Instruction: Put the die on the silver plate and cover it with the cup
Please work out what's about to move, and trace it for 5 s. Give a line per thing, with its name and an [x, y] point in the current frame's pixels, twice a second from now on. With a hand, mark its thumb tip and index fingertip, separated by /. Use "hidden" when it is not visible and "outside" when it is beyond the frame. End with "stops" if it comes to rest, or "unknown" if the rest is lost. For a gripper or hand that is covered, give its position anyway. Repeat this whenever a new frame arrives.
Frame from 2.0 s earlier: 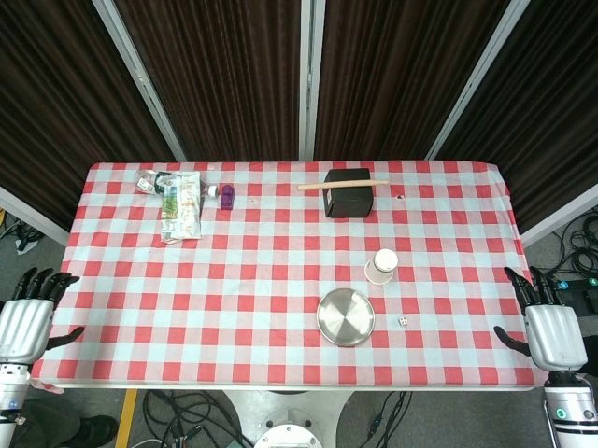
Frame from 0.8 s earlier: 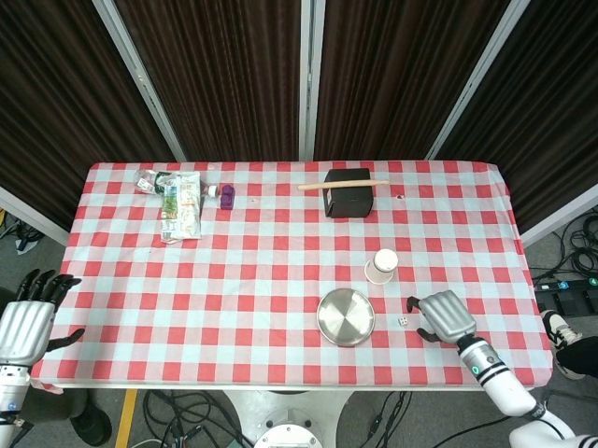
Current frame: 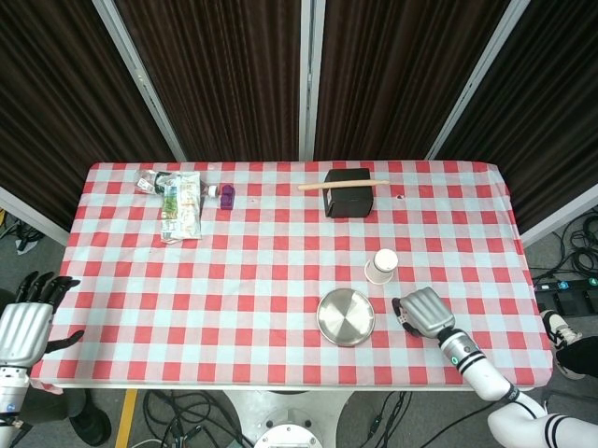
small white die: [403, 317] [367, 316] [351, 316] [349, 316] [349, 316] [349, 316] [349, 316] hidden hidden hidden hidden
white paper cup: [381, 267] [381, 267] [381, 267] [381, 267] [381, 267] [381, 267] [370, 271] [352, 306] [343, 312] [343, 305] [340, 316]
right robot hand: [405, 324]/[398, 313] [370, 321]/[362, 311] [358, 317]/[336, 289] [386, 286]/[372, 243] [396, 277]/[388, 240] [389, 277]/[383, 246] [378, 279]/[371, 251] [362, 314]/[348, 287] [352, 320]/[336, 295] [351, 313]/[337, 288] [349, 324]/[332, 300]

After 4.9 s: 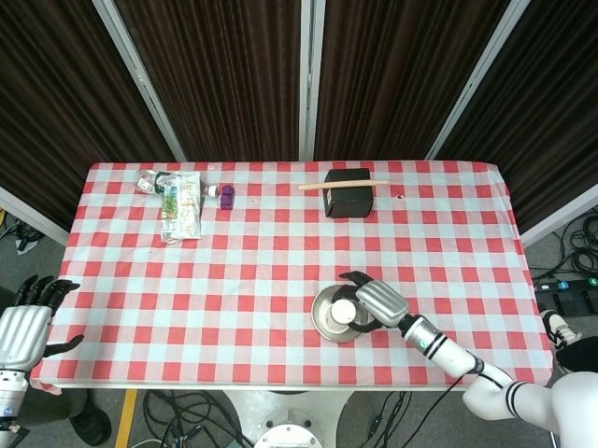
white paper cup: [340, 315] [339, 317] [339, 320] [336, 319] [337, 326] [339, 317] [340, 315] [339, 315] [339, 312] [350, 300] [364, 286]
right robot hand: [349, 324]/[333, 300] [349, 326]/[332, 301] [348, 328]/[331, 304] [346, 327]/[328, 303] [347, 334]/[329, 310] [349, 325]/[331, 301] [349, 322]/[332, 299] [349, 323]/[331, 299] [349, 319]/[332, 296] [389, 317]/[378, 287] [439, 315]/[436, 278]

